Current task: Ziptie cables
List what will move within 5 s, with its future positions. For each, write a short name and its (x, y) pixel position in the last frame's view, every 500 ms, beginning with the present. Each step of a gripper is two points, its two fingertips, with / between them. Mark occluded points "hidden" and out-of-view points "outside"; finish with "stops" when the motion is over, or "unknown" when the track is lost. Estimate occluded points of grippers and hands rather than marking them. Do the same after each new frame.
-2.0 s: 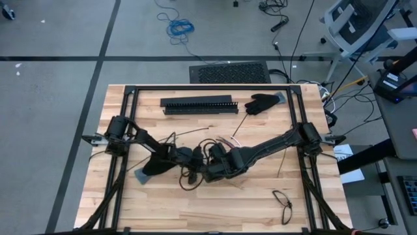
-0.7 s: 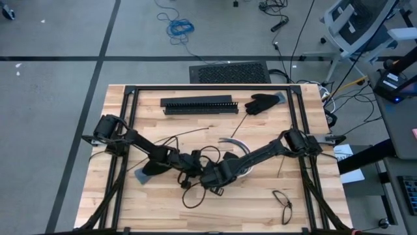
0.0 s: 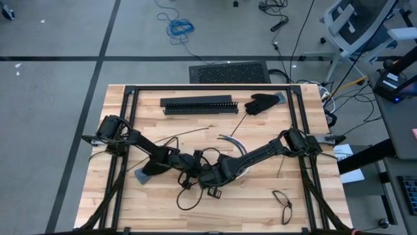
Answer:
bundle of multicolored cables: (237, 159) (237, 160) (238, 160) (239, 163) (239, 163) (240, 164) (239, 164) (238, 165) (238, 165) (243, 166) (256, 167)
looped black zip tie: hidden (206, 174) hidden (207, 178) (205, 175) (203, 170) (204, 172) (204, 173) (205, 174) (209, 178) (217, 183)
robot's left gripper: (206, 176)/(206, 176) (206, 177)/(206, 177) (205, 179)/(205, 179) (203, 180)/(203, 180) (198, 166)/(198, 166) (201, 163)/(201, 163) (201, 166)/(201, 166) (200, 168)/(200, 168) (203, 168)/(203, 168) (204, 169)/(204, 169) (208, 168)/(208, 168)
robot's right gripper: (217, 177)/(217, 177) (220, 181)/(220, 181) (221, 180)/(221, 179) (224, 189)/(224, 189) (224, 184)/(225, 183) (224, 186)/(224, 185) (222, 185)/(222, 184) (222, 183)/(222, 183) (219, 185)/(220, 185) (234, 174)/(234, 174) (245, 185)/(246, 184)

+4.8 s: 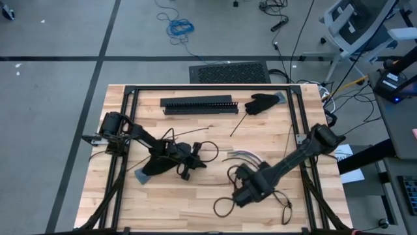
bundle of multicolored cables: (254, 168) (260, 164) (265, 160) (268, 157) (269, 157) (270, 158) (266, 159) (261, 161) (252, 167) (245, 169) (244, 170)
looped black zip tie: (214, 183) (222, 182) (227, 180) (231, 179) (229, 181) (216, 180) (211, 179) (208, 178) (205, 177) stops
robot's left gripper: (205, 169)/(205, 169) (215, 181)/(215, 181) (232, 179)/(232, 179) (234, 184)/(234, 184) (229, 187)/(229, 187) (214, 183)/(214, 183) (205, 184)/(205, 184) (203, 179)/(203, 179) (194, 170)/(194, 170) stops
robot's right gripper: (249, 179)/(249, 179) (255, 168)/(255, 168) (271, 145)/(272, 145) (273, 145)/(274, 145) (275, 146)/(275, 146) (276, 147)/(277, 146) (272, 152)/(272, 151) (257, 164)/(257, 164) (228, 185)/(228, 184) (219, 191)/(219, 190) (219, 191)/(220, 188)

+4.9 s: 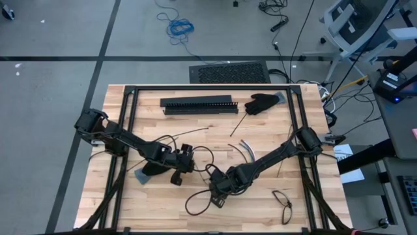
looped black zip tie: (205, 177) (203, 175) (201, 173) (200, 172) stops
robot's left gripper: (193, 168)/(193, 168) (193, 170)/(193, 170) (187, 174)/(187, 174) (181, 170)/(181, 170) (180, 167)/(180, 167) (181, 167)/(181, 167) (181, 167)/(181, 167) (181, 168)/(181, 168) (180, 169)/(180, 169) (181, 167)/(181, 167) (184, 167)/(184, 167)
robot's right gripper: (219, 191)/(220, 189) (218, 191)/(220, 188) (215, 191)/(217, 187) (217, 189)/(220, 186) (221, 188)/(222, 187) (224, 185)/(224, 185) (223, 177)/(224, 177) (222, 180)/(222, 180) (221, 181)/(222, 179) (218, 176)/(219, 173) (243, 138)/(245, 135)

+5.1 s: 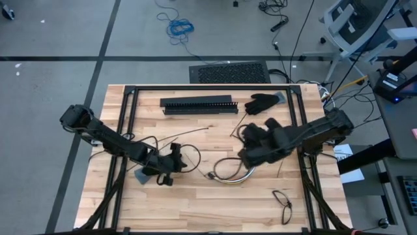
robot's left gripper: (186, 166)/(186, 166) (198, 163)/(196, 171) (199, 168)/(196, 177) (205, 169)/(205, 178) (200, 168)/(199, 176) (199, 165)/(198, 171) (198, 168)/(198, 168) (199, 169)/(199, 169) (198, 170)/(198, 170) (200, 170)/(200, 170) (205, 170)/(205, 170)
robot's right gripper: (249, 137)/(251, 135) (262, 159)/(268, 152) (265, 160)/(273, 154) (270, 159)/(276, 152) (274, 161)/(281, 154) (274, 161)/(282, 154) (274, 161)/(282, 154) (274, 160)/(281, 154) (272, 160)/(280, 153) (270, 161)/(277, 154) (256, 155)/(264, 150)

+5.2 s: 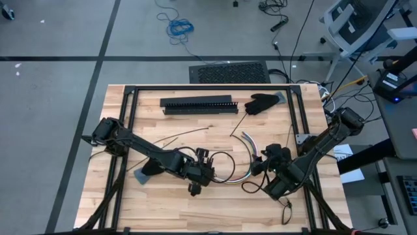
robot's left gripper: (208, 171)/(208, 171) (208, 165)/(208, 165) (201, 145)/(201, 146) (182, 135)/(184, 142) (186, 149)/(189, 155) (193, 159)/(196, 164) (197, 164)/(199, 170) (202, 164)/(204, 169) (204, 162)/(206, 167) (200, 162)/(203, 168) (199, 160)/(201, 167)
robot's right gripper: (253, 154)/(261, 151) (250, 165)/(256, 163) (249, 169)/(256, 166) (248, 173)/(256, 170) (248, 175)/(255, 172) (247, 169)/(254, 166) stops

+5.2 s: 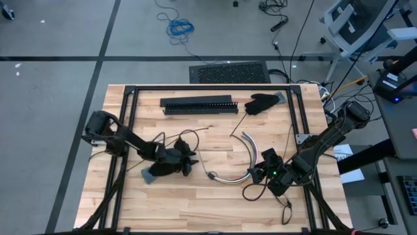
looped black zip tie: (205, 166) (205, 166) (205, 166) (205, 166) (206, 166) (207, 166) (207, 167) (207, 164) (207, 164) (209, 167) (213, 173)
robot's left gripper: (196, 155)/(199, 162) (193, 146)/(190, 154) (197, 148)/(191, 155) (202, 152)/(195, 158) (200, 154)/(197, 156) (199, 155)/(199, 155) (195, 156)/(195, 156) (196, 153)/(196, 153) (196, 152)/(196, 152) (212, 155)/(212, 155) (221, 169)/(221, 169)

